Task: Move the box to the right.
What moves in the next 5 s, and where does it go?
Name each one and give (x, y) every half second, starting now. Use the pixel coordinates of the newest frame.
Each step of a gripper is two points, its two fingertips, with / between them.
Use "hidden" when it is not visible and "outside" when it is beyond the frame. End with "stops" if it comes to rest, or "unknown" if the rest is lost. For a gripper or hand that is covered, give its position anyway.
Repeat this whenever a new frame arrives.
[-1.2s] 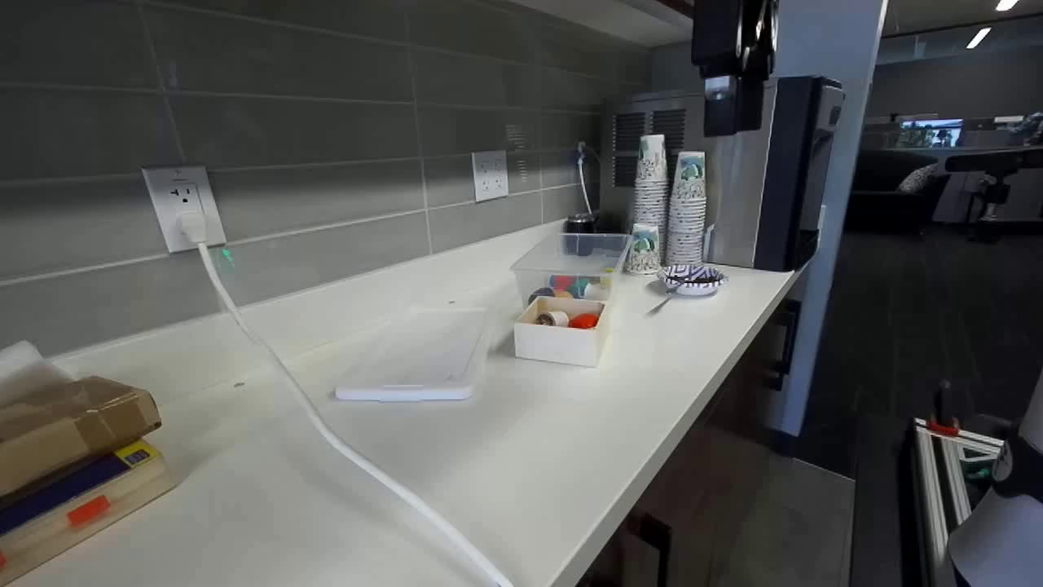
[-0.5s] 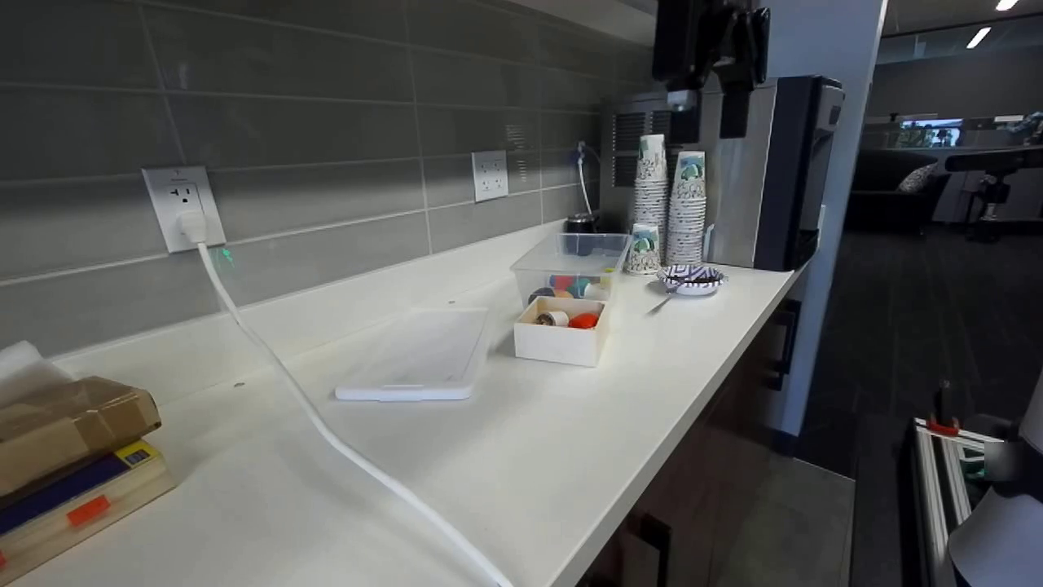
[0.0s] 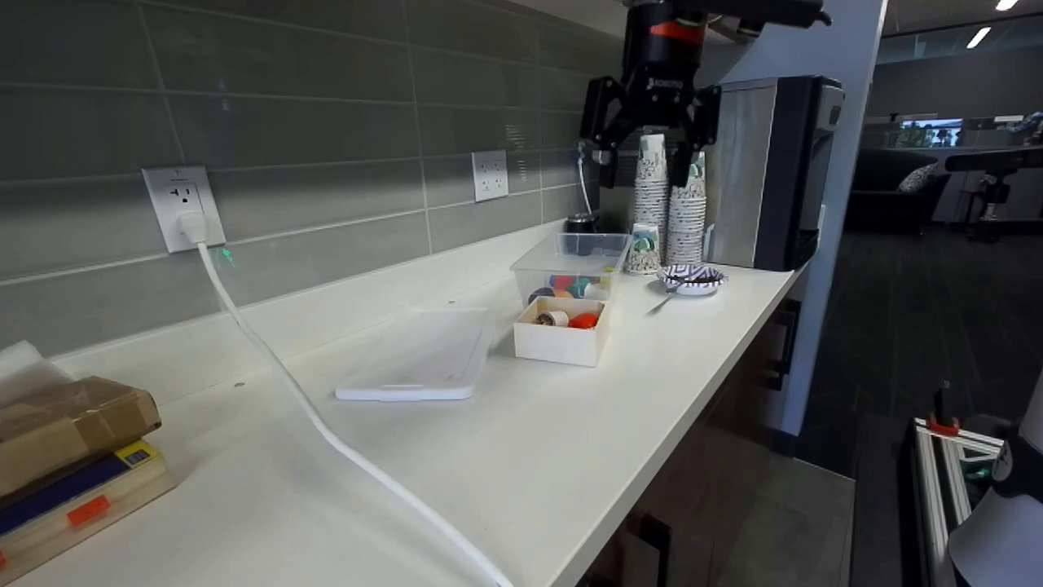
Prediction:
small white box: (562, 331) (562, 331) (562, 331) (562, 331) (562, 331) (561, 331) (559, 332) (600, 331) (640, 329) (665, 323) (661, 310)
gripper: (675, 187)/(610, 189) (644, 242)/(580, 238) (638, 289)/(577, 285) (634, 317)/(577, 312) (621, 338)/(567, 332) (604, 349)/(580, 346) (593, 351)/(589, 351) (625, 362)/(620, 362) (687, 357)/(682, 356) (715, 342)/(711, 341) (704, 333)/(701, 332)

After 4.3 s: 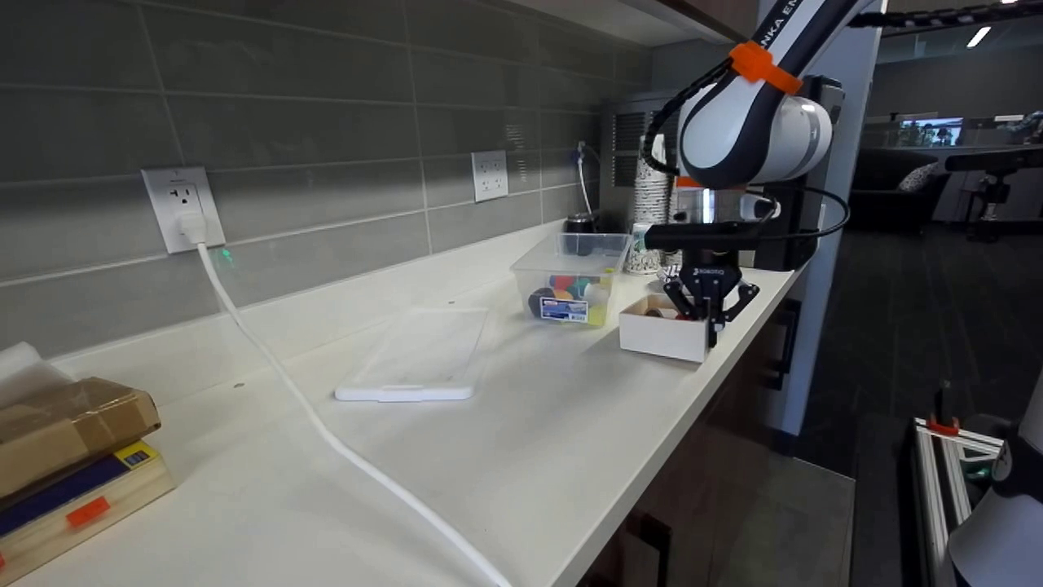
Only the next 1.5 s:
small white box: (667, 328) (662, 315) stops
gripper: (710, 345)/(706, 345) (711, 337)/(707, 337) (693, 320)/(689, 319) (694, 318)/(665, 311)

